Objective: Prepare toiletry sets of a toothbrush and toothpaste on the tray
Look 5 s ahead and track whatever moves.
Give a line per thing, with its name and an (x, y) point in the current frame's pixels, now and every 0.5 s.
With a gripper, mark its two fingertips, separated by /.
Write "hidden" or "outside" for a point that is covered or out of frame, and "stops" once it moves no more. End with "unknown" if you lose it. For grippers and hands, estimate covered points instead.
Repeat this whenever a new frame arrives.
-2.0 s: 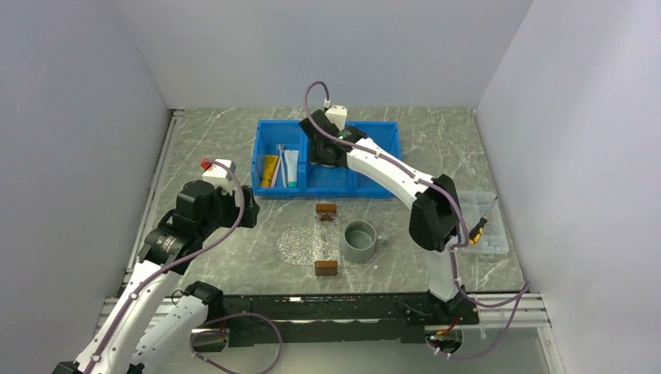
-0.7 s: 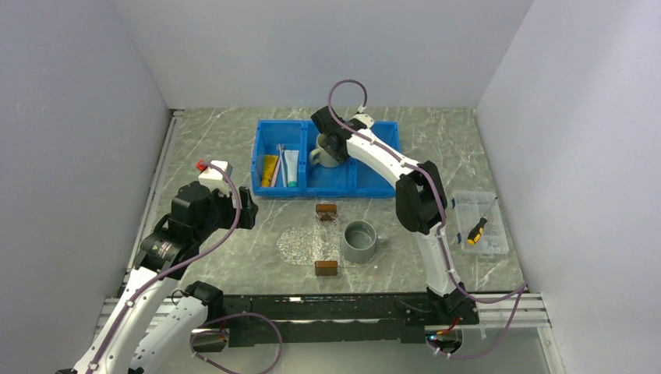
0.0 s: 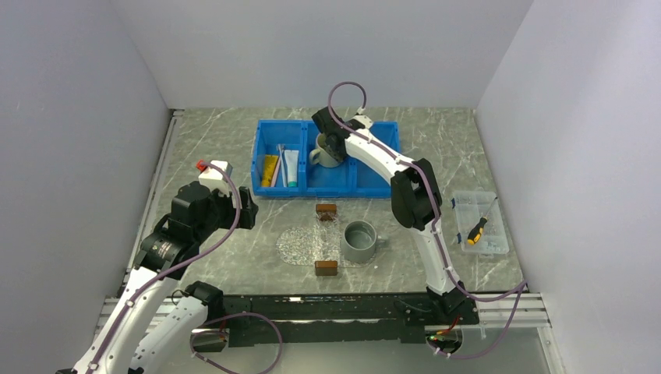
light green mug: (326, 153) (324, 150) (323, 152) (322, 151) (314, 162) (294, 186) (281, 213) (280, 238) (282, 243) (285, 247) (287, 248)
robot's left gripper: (225, 203)/(256, 207) (226, 203)/(257, 207) (226, 203)/(257, 207) (226, 203)/(257, 207) (229, 202)/(259, 207) (233, 195)/(263, 200) (227, 212)/(257, 215) (239, 226)/(267, 226) (245, 239)/(271, 237) (250, 241)/(276, 237) (254, 241)/(279, 237)
robot's right gripper: (333, 150)/(339, 156) (338, 152)/(338, 153) (339, 155)/(340, 155) (342, 143)/(342, 143) (335, 162)/(335, 162) (319, 179)/(319, 179) (304, 209)/(305, 209) (299, 227)/(300, 227) (300, 229)/(300, 229) (302, 233)/(302, 233) (305, 235)/(306, 235)

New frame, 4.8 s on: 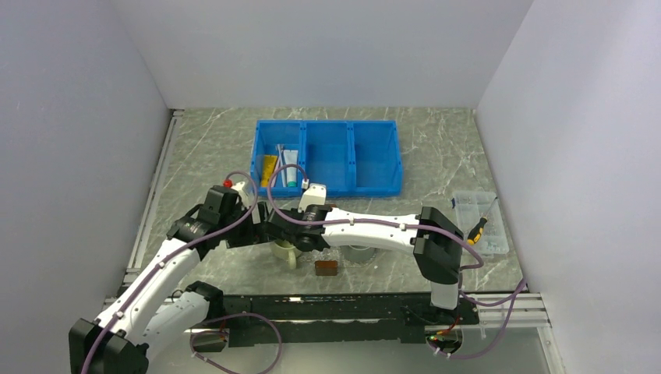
light green mug: (286, 248) (288, 249) (289, 249) (290, 248) (291, 245) (292, 242) (292, 241) (290, 239) (291, 235) (293, 237) (294, 240)
robot's left gripper: (253, 241)/(278, 237) (256, 240)/(280, 236) (257, 240)/(281, 236) (261, 242)/(279, 238) (269, 234)/(278, 232) (274, 234)/(281, 233) (279, 234)/(281, 234) (274, 228)/(276, 229) (275, 222)/(277, 223) (283, 223)/(284, 224) (284, 224)/(285, 226)
robot's right gripper: (304, 234)/(305, 234) (306, 236)/(307, 236) (302, 234)/(308, 234) (299, 231)/(307, 232) (315, 228)/(324, 229) (330, 232)/(339, 234) (341, 233)/(349, 235) (348, 235)/(357, 237) stops

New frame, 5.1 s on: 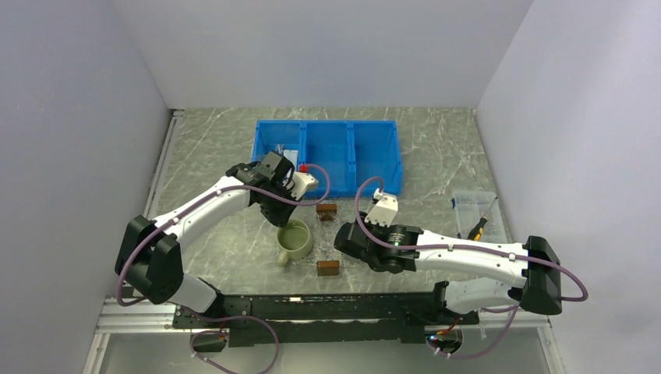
robot's left gripper: (284, 225)/(285, 226) (284, 225)/(285, 226) (283, 223)/(286, 227) (275, 207)/(285, 217) (259, 170)/(282, 183) (253, 139)/(284, 148) (258, 137)/(286, 142) (263, 154)/(284, 157) (265, 172)/(282, 174) (262, 177)/(276, 179) (269, 177)/(270, 177)
robot's right gripper: (352, 235)/(362, 238) (352, 235)/(362, 238) (352, 235)/(362, 238) (352, 235)/(362, 237) (351, 224)/(362, 225) (357, 219)/(370, 220) (362, 221)/(376, 221) (368, 221)/(382, 222) (371, 223)/(385, 224) stops

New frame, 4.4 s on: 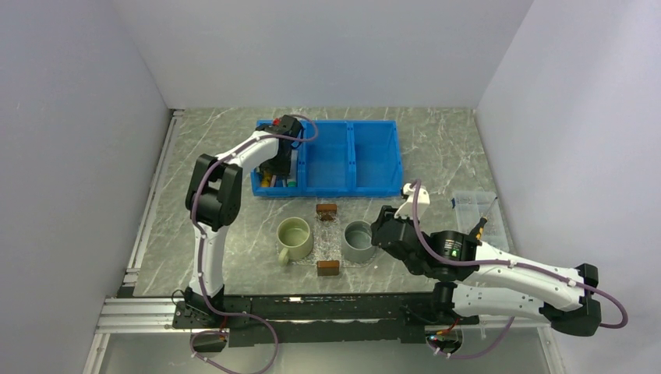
yellow toothpaste tube: (268, 172) (270, 166) (271, 161) (278, 158) (296, 191) (306, 232) (306, 256) (305, 274) (303, 282) stops
robot's left gripper: (263, 176)/(278, 178) (268, 177)/(270, 178) (269, 168)/(269, 168) (278, 158)/(278, 158) (292, 196)/(292, 196) (303, 240)/(303, 240) (298, 271)/(298, 271) (294, 284)/(294, 284) (293, 288)/(293, 288) (293, 289)/(293, 289) (296, 279)/(291, 294)
robot's right gripper: (373, 224)/(388, 225) (374, 224)/(388, 225) (373, 224)/(388, 225) (369, 220)/(384, 219) (345, 223)/(357, 214) (323, 246)/(330, 224) (335, 269)/(331, 240) (319, 281)/(311, 254) (313, 286)/(305, 265) (313, 285)/(308, 274) (310, 280)/(310, 280)

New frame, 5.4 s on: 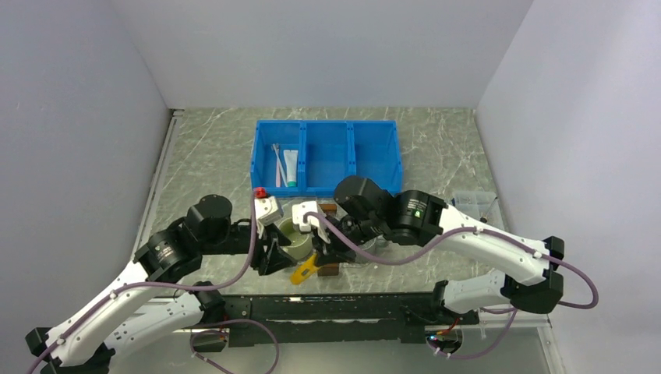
yellow toothpaste tube: (312, 264) (322, 231) (328, 210) (328, 210) (328, 213) (326, 216) stops
robot's left gripper: (290, 243)/(297, 262) (262, 219)/(279, 235) (243, 212)/(266, 228) (237, 210)/(266, 227) (236, 209)/(265, 226) (236, 209)/(265, 226) (236, 209)/(265, 226) (236, 209)/(265, 226) (236, 209)/(265, 226) (238, 209)/(267, 225) (249, 197)/(280, 210)
robot's right gripper: (316, 262)/(316, 261) (327, 210)/(327, 210) (328, 206)/(328, 206) (328, 205)/(328, 205) (328, 210)/(329, 210) (326, 213)/(327, 213) (326, 214)/(326, 214) (325, 215)/(328, 211) (321, 213)/(329, 205) (323, 201)/(335, 188) (343, 198)/(359, 187)

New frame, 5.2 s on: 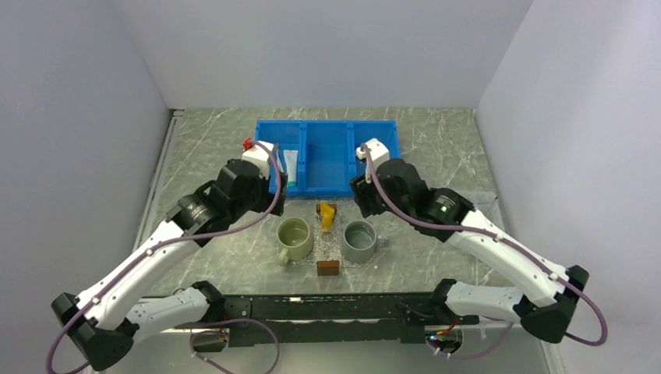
pale blue toothbrush: (281, 166) (281, 166) (281, 166) (281, 166) (281, 166) (281, 166) (281, 166) (278, 166) (274, 165) (270, 157) (282, 148)
robot's left gripper: (252, 187)/(284, 196) (259, 168)/(284, 168) (271, 161)/(287, 160) (272, 171)/(282, 169) (275, 168)/(283, 167) (278, 169)/(286, 167) (279, 172)/(286, 170) (280, 171)/(282, 171) (275, 172)/(277, 172) (269, 152)/(271, 151) (274, 159)/(277, 159)
robot's right gripper: (356, 198)/(372, 188) (375, 198)/(390, 190) (383, 201)/(398, 193) (385, 205)/(400, 197) (385, 209)/(400, 200) (385, 209)/(400, 201) (385, 210)/(400, 201) (384, 211)/(399, 202) (380, 213)/(395, 204) (373, 213)/(387, 204) (359, 211)/(375, 200)

